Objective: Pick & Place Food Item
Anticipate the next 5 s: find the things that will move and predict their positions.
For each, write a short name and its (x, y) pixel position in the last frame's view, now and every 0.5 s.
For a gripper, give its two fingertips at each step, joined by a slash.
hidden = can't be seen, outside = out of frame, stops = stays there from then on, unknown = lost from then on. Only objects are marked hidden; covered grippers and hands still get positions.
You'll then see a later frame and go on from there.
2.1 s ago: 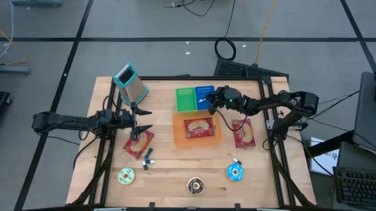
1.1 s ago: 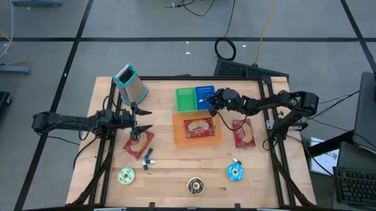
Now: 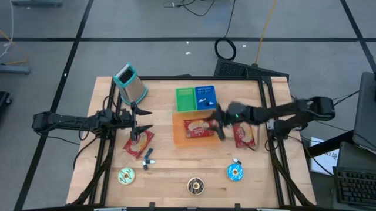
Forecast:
robot's right gripper: (203, 129)/(203, 123) (229, 160)/(229, 153) (237, 165)/(238, 158) (239, 166)/(239, 159) (240, 166)/(240, 161) (240, 163)/(240, 159) (239, 164)/(240, 160) (239, 166)/(239, 162) (235, 164)/(235, 160) (236, 165)/(236, 161) (238, 161)/(238, 157)

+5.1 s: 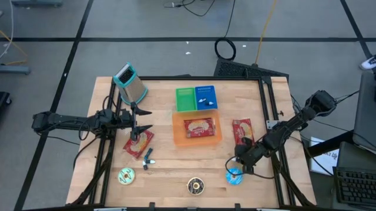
small black bottle with white cap: (236, 159) (236, 159) (234, 157) (230, 158) (224, 160) (216, 129) (208, 103) (206, 99) (206, 99) (203, 102) (201, 104)
robot's right gripper: (237, 161)/(237, 157) (235, 162)/(235, 158) (235, 159)/(235, 155) (235, 159)/(235, 156) (225, 162)/(224, 159) (209, 136)/(209, 133) (207, 101)/(208, 99) (205, 101)/(207, 99) (206, 101)/(208, 98) (206, 103)/(208, 98) (215, 121)/(216, 117)

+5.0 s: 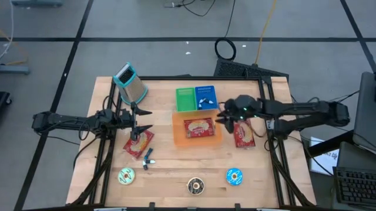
red snack packet: (243, 133) (243, 133) (243, 133) (243, 133) (243, 133) (242, 133) (238, 130) (232, 119) (227, 107) (217, 118) (211, 127)
robot's right gripper: (215, 121)/(216, 117) (221, 143)/(220, 140) (235, 134)/(237, 129) (235, 126)/(238, 122) (236, 128)/(238, 124) (238, 126)/(238, 126) (231, 122)/(231, 122) (228, 113)/(228, 113) (229, 99)/(229, 99) (215, 113)/(215, 113) (208, 122)/(208, 122)

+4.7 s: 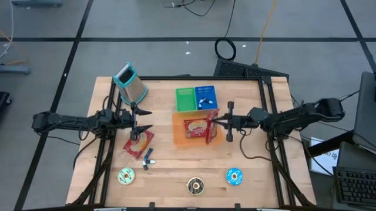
blue frosted donut: (234, 176) (234, 176) (234, 176) (234, 176) (234, 176) (234, 176) (234, 176) (234, 176) (234, 177) (227, 171) (209, 143)
red snack packet: (212, 126) (211, 127) (203, 127) (199, 127) stops
robot's right gripper: (211, 120)/(211, 120) (208, 124)/(208, 124) (208, 131)/(207, 129) (210, 139)/(208, 132) (225, 160)/(219, 153) (229, 172)/(222, 165) (229, 175)/(230, 164) (235, 175)/(237, 166) (235, 173)/(236, 165) (228, 171)/(227, 170) (211, 140)/(211, 138)

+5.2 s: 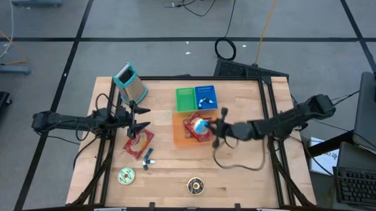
blue frosted donut: (201, 126) (190, 105) (190, 96) (187, 91) (184, 87) (182, 89) (184, 99) (186, 102) (186, 103) (185, 100) (184, 98)
robot's left gripper: (151, 111)/(150, 122) (162, 100)/(166, 110) (183, 91)/(189, 103) (187, 90)/(192, 98) (183, 84)/(184, 86) (181, 83)/(182, 84) (187, 95)/(188, 96) (188, 100)/(188, 101) (189, 99)/(189, 102) (185, 93)/(188, 100) (184, 86)/(188, 94)
robot's right gripper: (202, 123)/(203, 122) (192, 102)/(193, 101) (193, 93)/(193, 92) (191, 98)/(191, 98) (190, 101)/(192, 97) (198, 102)/(201, 96) (203, 102)/(206, 96) (204, 101)/(207, 95) stops

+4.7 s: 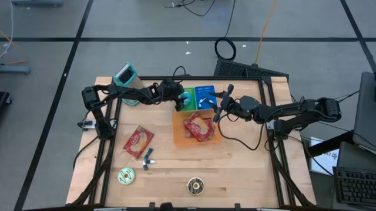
chocolate frosted donut: (196, 186) (196, 186) (196, 186) (196, 186) (196, 186) (196, 186) (195, 187) (195, 188) (194, 186) (191, 162) (190, 153)
robot's left gripper: (183, 89)/(187, 98) (184, 85)/(187, 93) (188, 109)/(188, 118) (179, 140)/(178, 150) (180, 136)/(180, 147) (182, 127)/(184, 138) (182, 125)/(185, 135) (182, 125)/(185, 135) (182, 125)/(185, 135) (182, 129)/(185, 138) (187, 138)/(189, 148)
robot's right gripper: (205, 99)/(208, 93) (205, 99)/(208, 93) (205, 99)/(208, 93) (203, 111)/(204, 104) (204, 152)/(204, 144) (201, 180)/(201, 169) (200, 187)/(200, 177) (199, 188)/(199, 180) (197, 182)/(197, 181) (196, 160)/(196, 159) (196, 142)/(196, 141)

